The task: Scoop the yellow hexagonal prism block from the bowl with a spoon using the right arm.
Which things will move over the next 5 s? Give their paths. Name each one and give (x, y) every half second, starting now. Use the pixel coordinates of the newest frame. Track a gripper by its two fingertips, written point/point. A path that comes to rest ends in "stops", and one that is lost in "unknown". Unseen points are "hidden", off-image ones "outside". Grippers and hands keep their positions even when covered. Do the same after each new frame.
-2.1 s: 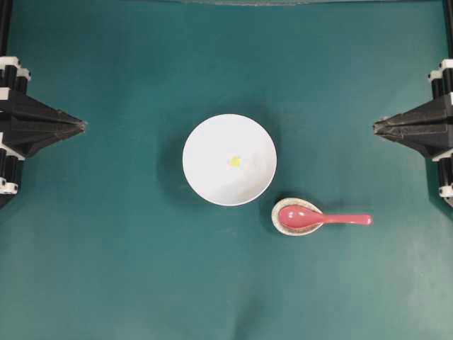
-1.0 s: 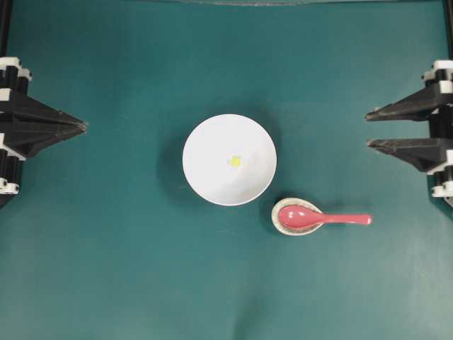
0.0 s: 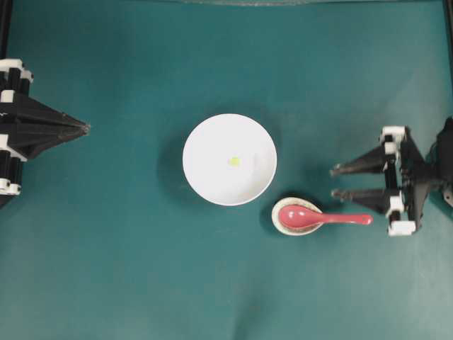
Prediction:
red spoon: (321, 218) (321, 218) (321, 218) (321, 218) (321, 218) (321, 218) (309, 200) (297, 180) (285, 163) (282, 156) (278, 149)
robot's right gripper: (342, 202)/(339, 163) (343, 229)/(339, 190) (338, 232)/(336, 194) (339, 236)/(337, 200) (338, 236)/(336, 200) (337, 233)/(336, 202) (334, 224)/(334, 199) (320, 211)/(320, 185) (301, 166)/(301, 141) (291, 150)/(292, 126) (284, 146)/(286, 122)

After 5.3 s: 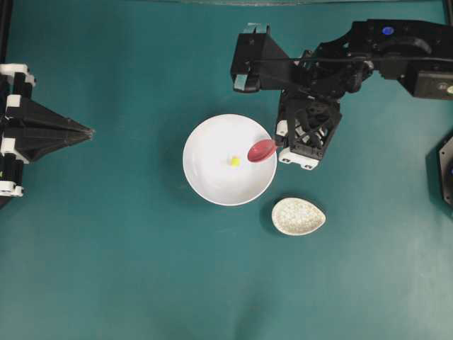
red spoon: (276, 144) (273, 153) (262, 155) (249, 157) (239, 153) (237, 151) (237, 150) (237, 148) (235, 147) (232, 147) (231, 146)
yellow hexagonal block: (235, 161) (235, 161) (233, 161) (220, 159) (207, 155) (203, 153) (201, 151) (199, 150) (196, 149) stops
robot's right gripper: (281, 150)/(285, 127) (275, 160)/(278, 137) (263, 164)/(265, 141) (247, 163)/(250, 140) (236, 159)/(239, 136) (233, 157)/(237, 134) (235, 159)/(238, 136) (237, 156)/(241, 133) (232, 155)/(236, 132) stops

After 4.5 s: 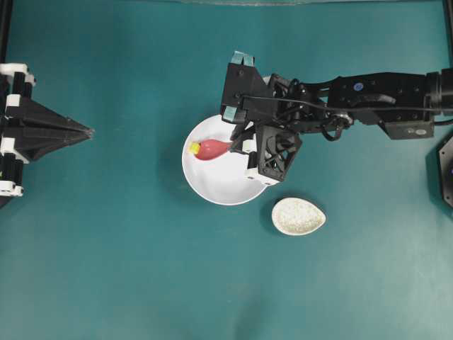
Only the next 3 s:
red spoon: (232, 147) (231, 146) (227, 143) (226, 139) (230, 128) (266, 122) (263, 125)
yellow hexagonal block: (195, 148) (193, 147) (191, 145) (187, 141) (193, 128) (235, 123) (232, 126)
robot's right gripper: (231, 155)/(235, 131) (230, 154)/(233, 130) (227, 151)/(231, 128) (226, 150)/(229, 125) (239, 141)/(240, 112) (287, 138)/(287, 106) (281, 142)/(281, 109)

